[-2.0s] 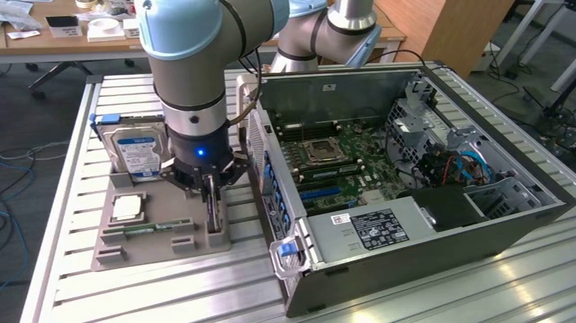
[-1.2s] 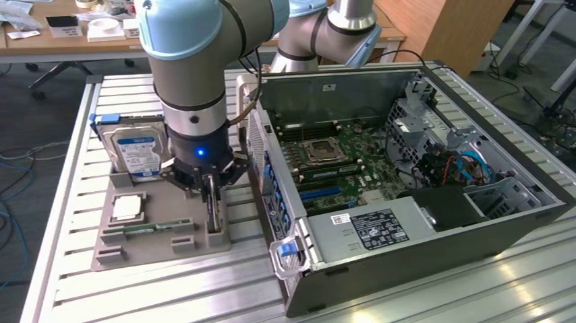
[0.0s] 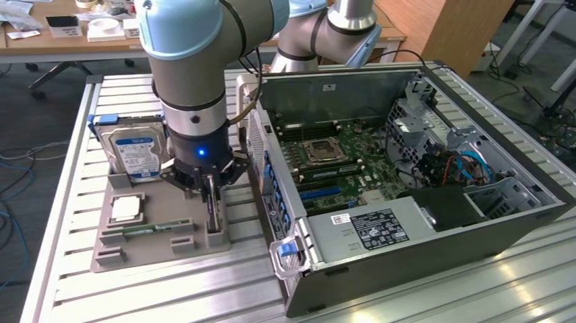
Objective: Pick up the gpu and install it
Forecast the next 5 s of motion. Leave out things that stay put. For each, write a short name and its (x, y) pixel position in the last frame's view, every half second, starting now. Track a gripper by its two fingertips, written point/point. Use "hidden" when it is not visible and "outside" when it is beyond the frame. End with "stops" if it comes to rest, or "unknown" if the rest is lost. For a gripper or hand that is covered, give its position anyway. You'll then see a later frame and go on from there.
graphics card: (212, 202) (212, 201) (212, 201) (212, 198) (212, 196) (211, 192) (210, 188) (210, 185) (209, 181) (209, 178) (209, 175)
gripper: (216, 198)/(206, 199) (216, 198)/(206, 199) (216, 196)/(206, 198) (216, 194)/(206, 195) (215, 190)/(205, 192) (215, 186)/(204, 188) (215, 183)/(204, 184) (214, 180)/(203, 181) (214, 176)/(203, 177) (213, 173)/(202, 174) (213, 170)/(202, 171)

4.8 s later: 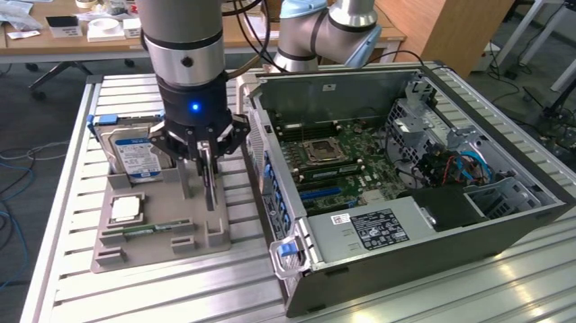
graphics card: (209, 176) (208, 174) (208, 173) (208, 173) (208, 172) (208, 170) (207, 169) (207, 167) (207, 165) (206, 159) (206, 152)
gripper: (213, 171)/(202, 172) (213, 169)/(202, 170) (213, 168)/(202, 170) (213, 168)/(202, 170) (213, 168)/(202, 169) (213, 166)/(201, 167) (212, 163)/(201, 164) (212, 163)/(201, 164) (212, 161)/(201, 162) (212, 156)/(200, 157) (211, 148)/(199, 150)

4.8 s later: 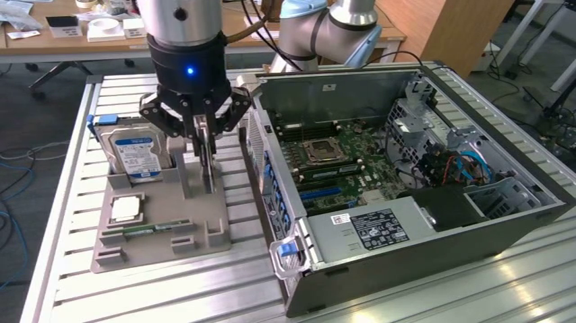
graphics card: (206, 155) (205, 146) (203, 137) (203, 130) (202, 123) (201, 118) (200, 113) stops
gripper: (211, 152)/(199, 153) (210, 143)/(198, 144) (209, 133)/(196, 135) (208, 126)/(195, 127) (208, 119)/(194, 120) (207, 114)/(193, 115) (206, 110)/(193, 111) stops

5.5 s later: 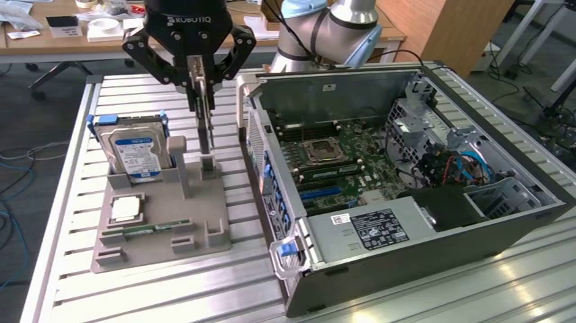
graphics card: (202, 110) (207, 110) (214, 109) (222, 108) (232, 107) (241, 106) (250, 106) (259, 105) (267, 105) (274, 104) (282, 104)
gripper: (209, 107)/(195, 108) (213, 106)/(199, 107) (219, 106)/(205, 107) (227, 105)/(214, 106) (236, 104)/(223, 105) (245, 103)/(232, 104) (253, 103)/(240, 104) (261, 102)/(248, 103) (268, 101)/(256, 102) (275, 101)/(263, 102) (282, 100)/(270, 101)

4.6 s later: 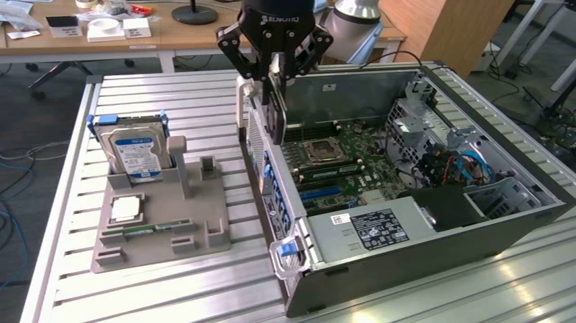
graphics card: (275, 104) (283, 104) (291, 104) (297, 103) (303, 103) (309, 102) (314, 102) (320, 102) (326, 101) (332, 101) (338, 101)
gripper: (277, 101)/(264, 101) (284, 100)/(272, 101) (291, 99)/(279, 100) (297, 99)/(285, 99) (303, 98)/(291, 99) (309, 98)/(297, 98) (314, 97)/(303, 98) (320, 97)/(308, 97) (325, 96)/(314, 97) (331, 96)/(320, 96) (337, 95)/(326, 96)

